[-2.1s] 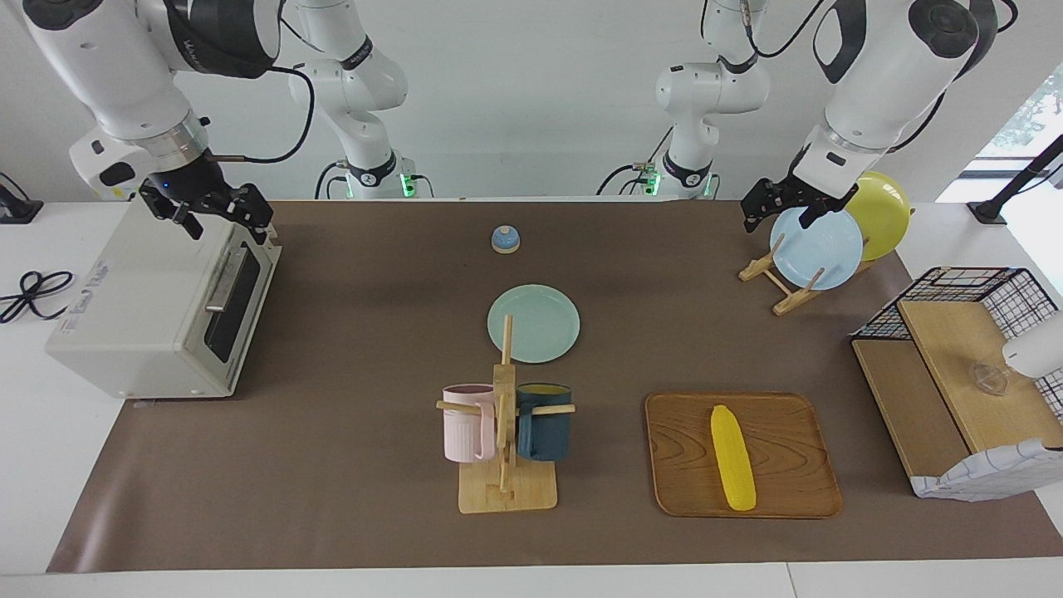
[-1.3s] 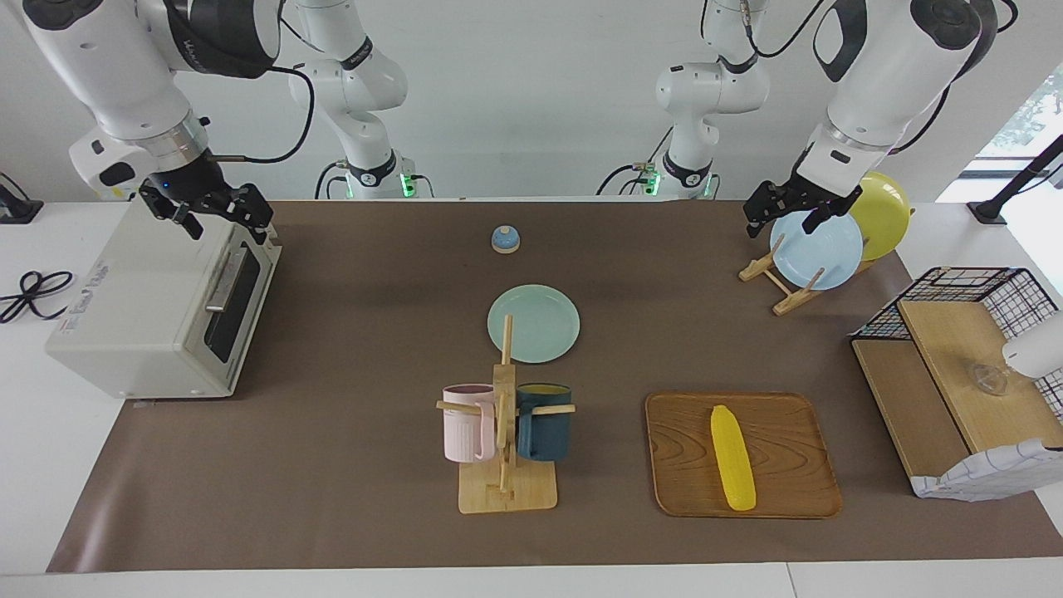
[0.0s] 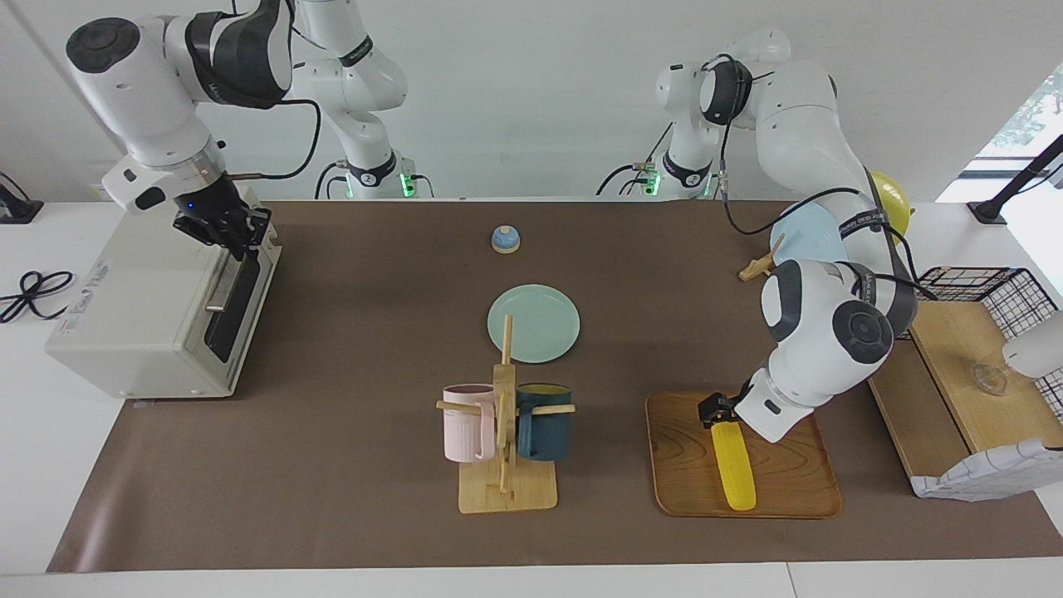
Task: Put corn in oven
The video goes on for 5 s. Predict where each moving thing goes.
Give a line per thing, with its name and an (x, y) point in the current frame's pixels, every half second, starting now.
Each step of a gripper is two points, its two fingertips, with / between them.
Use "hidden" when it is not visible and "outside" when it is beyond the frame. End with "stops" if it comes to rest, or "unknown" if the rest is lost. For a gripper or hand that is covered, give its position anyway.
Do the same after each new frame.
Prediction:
yellow corn cob: (733, 457) (733, 457) (733, 457) (729, 457) (729, 449) (711, 380) (567, 301) (547, 309) (531, 320) stops
oven door with glass window: (236, 302) (236, 302) (236, 302) (236, 302) (236, 302) (239, 303) (253, 304) (271, 313) (286, 323) stops
robot's left gripper: (714, 427)/(763, 428) (703, 439)/(752, 443) (705, 444)/(754, 449) (711, 449)/(742, 452) (720, 420)/(749, 421) (640, 313)/(668, 311) (546, 296)/(571, 295) (521, 312)/(545, 311) (514, 312)/(548, 311) (578, 314)/(623, 309) (707, 293)/(756, 285)
robot's right gripper: (244, 260)/(247, 260) (235, 271)/(236, 271) (230, 273)/(230, 273) (228, 275)/(229, 275) (233, 275)/(233, 275) (239, 277)/(240, 277) (281, 293)/(281, 293) (315, 326)/(316, 326) (331, 345)/(332, 345) (346, 349)/(346, 349) (393, 339)/(404, 338)

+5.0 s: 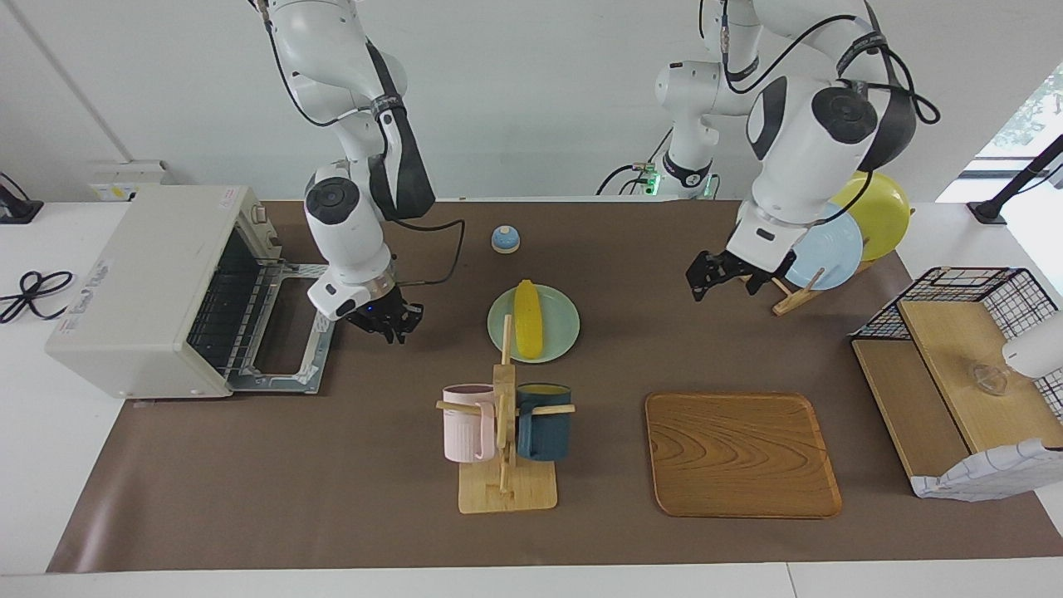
yellow corn cob: (528, 319) (528, 319) (528, 319) (528, 319) (528, 318) (517, 315) (476, 312) (397, 294) (301, 290) (251, 311) (220, 314)
light green plate: (533, 324) (533, 324) (533, 324) (533, 324) (533, 322) (524, 317) (488, 313) (410, 297) (314, 294) (265, 313) (235, 315)
robot's left gripper: (699, 298)/(748, 290) (746, 235)/(798, 226) (756, 208)/(811, 202) (749, 225)/(802, 220) stops
robot's right gripper: (392, 341)/(399, 341) (438, 320)/(470, 320) (544, 319)/(573, 323) (572, 320)/(600, 321) (567, 314)/(588, 315) (572, 316)/(579, 316) (539, 309)/(541, 309) (427, 286)/(429, 286) (347, 293)/(349, 294) (306, 310)/(307, 310) (280, 305)/(281, 305)

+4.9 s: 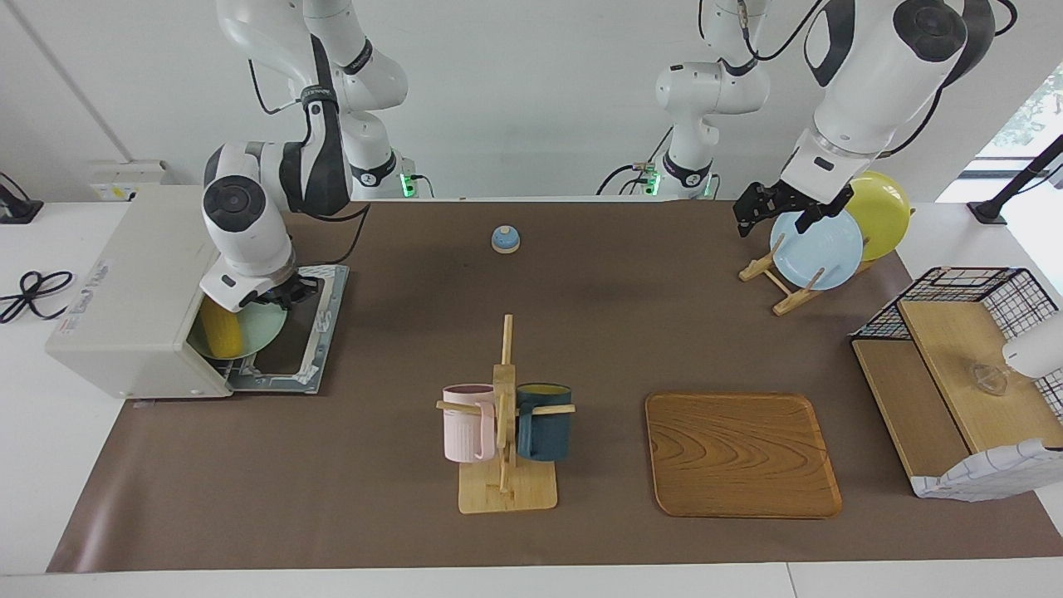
yellow corn cob: (221, 316) (218, 307) (241, 299) (241, 299) (241, 299) (241, 299) (241, 299) (241, 299) (229, 297) (201, 299) hidden
light green plate: (236, 317) (231, 307) (236, 304) (236, 304) (236, 304) (236, 304) (236, 304) (236, 304) (225, 301) (199, 299) hidden
oven door with glass window: (289, 327) (289, 327) (289, 327) (289, 327) (289, 327) (289, 327) (289, 327) (289, 327) (280, 318) (249, 304) (236, 302)
robot's right gripper: (284, 306)/(286, 306) (279, 300)/(280, 300) (272, 299)/(291, 298) (281, 302)/(311, 300) (370, 326)/(370, 327) (362, 331)/(363, 332) (350, 334)/(351, 334) (338, 335)/(338, 335) (323, 319)/(324, 319) (238, 279)/(239, 279) (233, 254)/(238, 254)

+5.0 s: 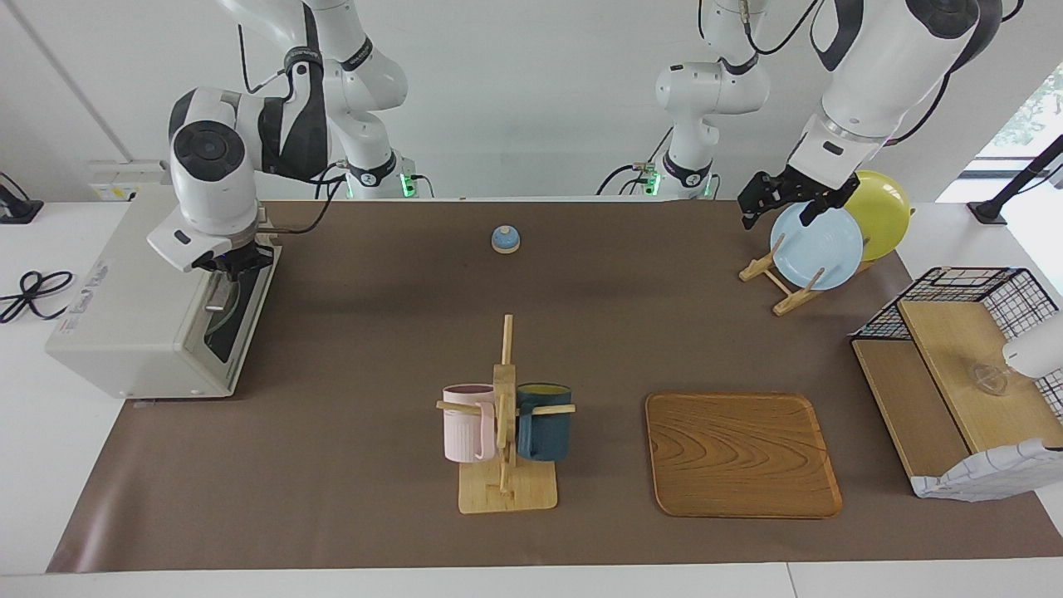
robot's right gripper: (234, 259)/(236, 259) (210, 233)/(258, 234) (202, 230)/(262, 231) (199, 229)/(260, 231) (196, 229)/(257, 231) stops

